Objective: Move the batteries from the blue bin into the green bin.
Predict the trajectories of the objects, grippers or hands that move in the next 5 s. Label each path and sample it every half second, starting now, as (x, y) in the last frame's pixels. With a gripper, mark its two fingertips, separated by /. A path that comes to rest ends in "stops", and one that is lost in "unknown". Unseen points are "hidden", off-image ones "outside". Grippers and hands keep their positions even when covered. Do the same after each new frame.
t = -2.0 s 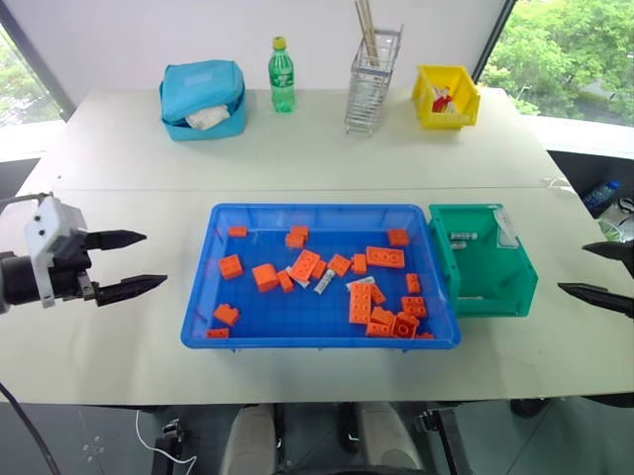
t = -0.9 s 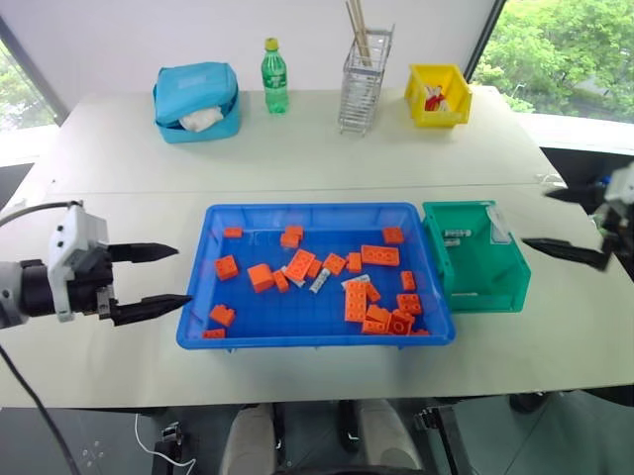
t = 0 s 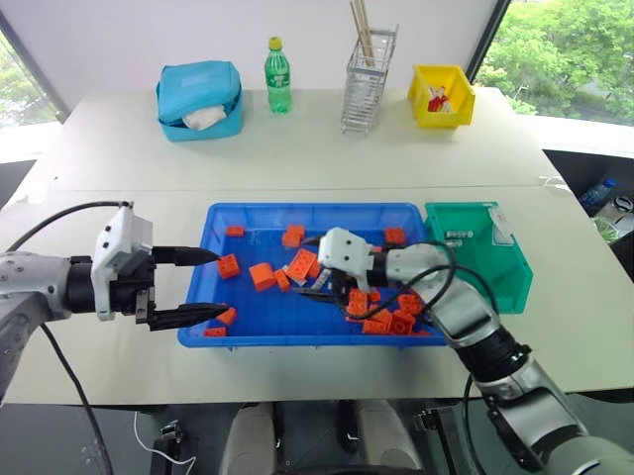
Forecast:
grey battery: (294, 276) (294, 274) (294, 274) (294, 275) (294, 275) (295, 275) (295, 275) (300, 254) (477, 226) (460, 282) hidden
long orange brick: (302, 264) (301, 259) (294, 270) (287, 294) (285, 299) (286, 299) (286, 301) stops
small orange brick: (292, 239) (291, 239) (255, 239) (237, 246) stops
left gripper: (220, 257)/(230, 307) (218, 256)/(229, 307) (219, 253)/(230, 302) (221, 248)/(232, 298) (223, 246)/(234, 295) (225, 245)/(236, 296) (227, 246)/(238, 297) (238, 254)/(247, 305) (251, 245)/(256, 297) (257, 239)/(262, 291) (253, 245)/(259, 296)
right gripper: (300, 241)/(291, 289) (296, 256)/(290, 275) (296, 243)/(294, 259) (295, 233)/(293, 257) (298, 252)/(292, 279) (299, 268)/(290, 278) (295, 270)/(291, 277) (298, 249)/(296, 258) (477, 223)/(470, 231) (414, 192)/(398, 227) (332, 260)/(320, 293)

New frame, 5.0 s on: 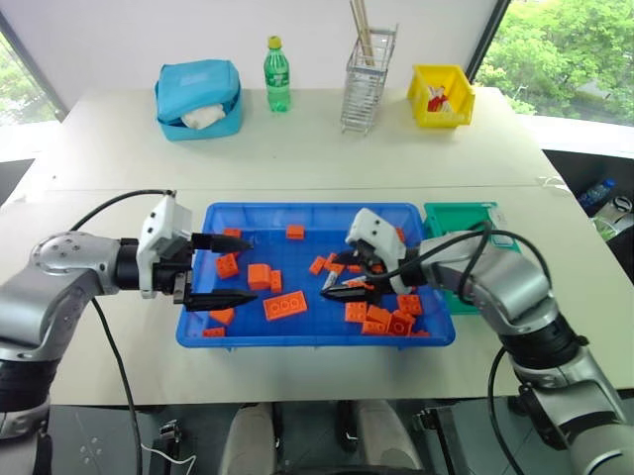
grey battery: (330, 283) (327, 281) (318, 284) (391, 229) (458, 228) (479, 267) hidden hidden hidden hidden (479, 267)
long orange brick: (357, 302) (357, 302) (364, 306) (364, 306) (364, 306) (364, 306) (366, 304) (370, 303) (369, 311) (336, 321) (336, 321)
left gripper: (253, 245)/(259, 296) (248, 243)/(255, 294) (252, 235)/(259, 285) (253, 235)/(261, 284) (255, 233)/(263, 282) (262, 230)/(270, 277) (260, 228)/(269, 276) (257, 228)/(268, 275) (258, 227)/(268, 274) (261, 226)/(270, 273) (263, 225)/(271, 272)
right gripper: (332, 260)/(320, 293) (332, 270)/(321, 304) (325, 281)/(322, 289) (398, 228)/(392, 237) (435, 217)/(425, 233) (374, 219)/(361, 255) (356, 248)/(347, 284) (356, 267)/(347, 295) (345, 282)/(347, 299) (358, 263)/(357, 276) (372, 245)/(368, 257)

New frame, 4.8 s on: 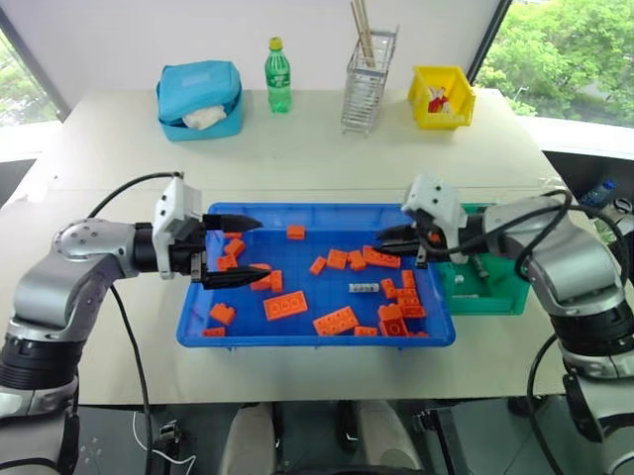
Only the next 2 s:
grey battery: (364, 288) (362, 286) (362, 272) (418, 269) (474, 266)
left gripper: (263, 225)/(271, 271) (263, 225)/(271, 272) (262, 226)/(271, 273) (226, 218)/(236, 263) (191, 210)/(200, 253)
right gripper: (375, 236)/(371, 248) (367, 260)/(364, 271) (363, 266)/(359, 277) (452, 245)/(440, 271) (541, 224)/(521, 264)

